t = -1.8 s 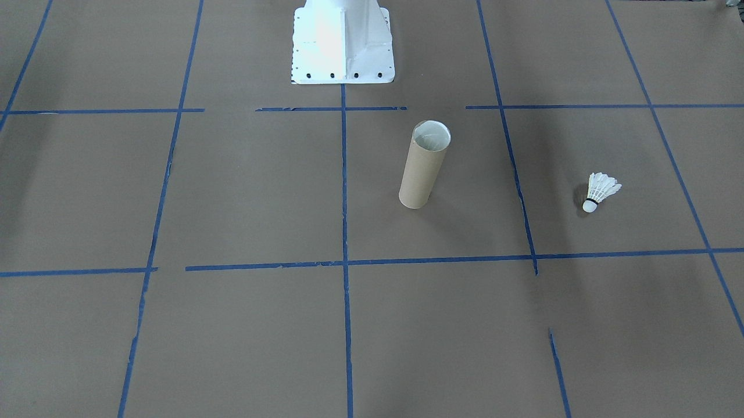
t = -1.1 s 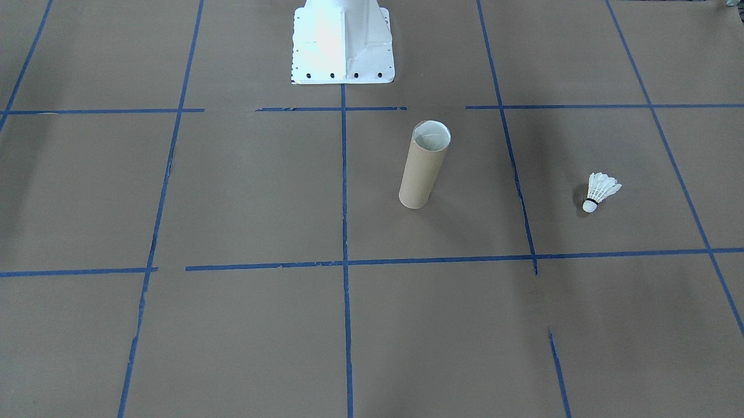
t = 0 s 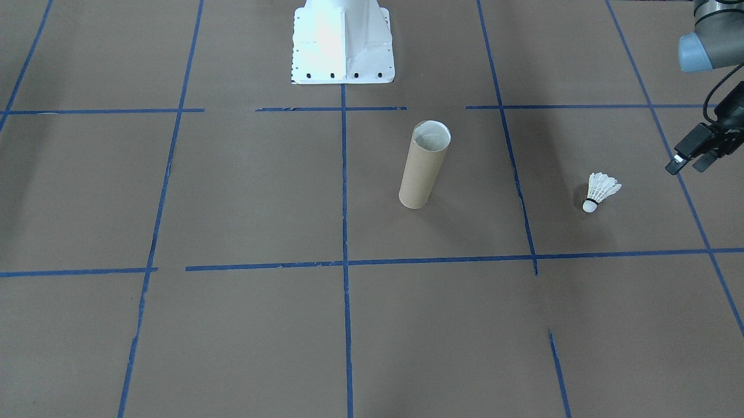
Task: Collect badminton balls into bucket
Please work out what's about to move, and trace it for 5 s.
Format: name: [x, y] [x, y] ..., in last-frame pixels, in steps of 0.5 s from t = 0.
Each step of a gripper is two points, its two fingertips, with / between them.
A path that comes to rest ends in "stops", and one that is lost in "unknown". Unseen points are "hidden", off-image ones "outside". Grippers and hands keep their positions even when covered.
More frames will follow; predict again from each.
white shuttlecock: [600, 190] [600, 190] [600, 190] [600, 190] [600, 190] [599, 190] [585, 170] [563, 141] [543, 113] [529, 94] [510, 81]
black robot gripper: [671, 171]/[697, 168] [645, 161]/[663, 159] [627, 170]/[641, 167] [610, 180]/[619, 178] [598, 187]/[605, 185] [597, 186]/[602, 185] [582, 166]/[586, 166] [560, 137]/[564, 137] [539, 108]/[543, 109] [522, 85]/[526, 87] [497, 70]/[502, 72]

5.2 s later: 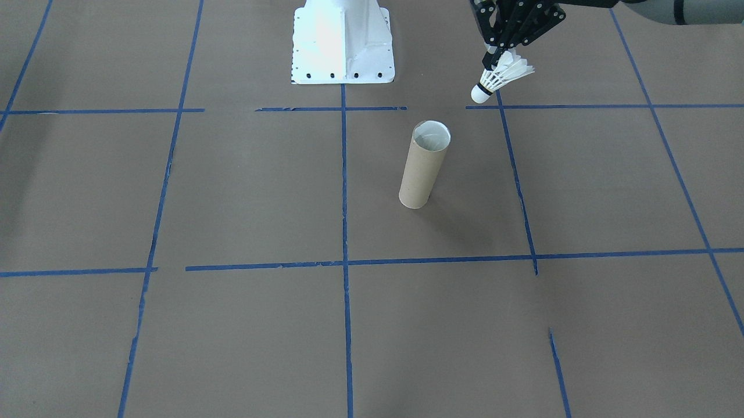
white shuttlecock: [502, 75] [482, 87] [463, 98] [447, 111] [437, 128] [431, 136] stops
black robot gripper: [487, 65]/[493, 66] [466, 80]/[472, 80] [445, 94]/[451, 93] [429, 105]/[438, 103] [418, 111]/[433, 110] [429, 121]/[456, 123] [461, 136]/[506, 142] [493, 150]/[557, 160] outside outside outside

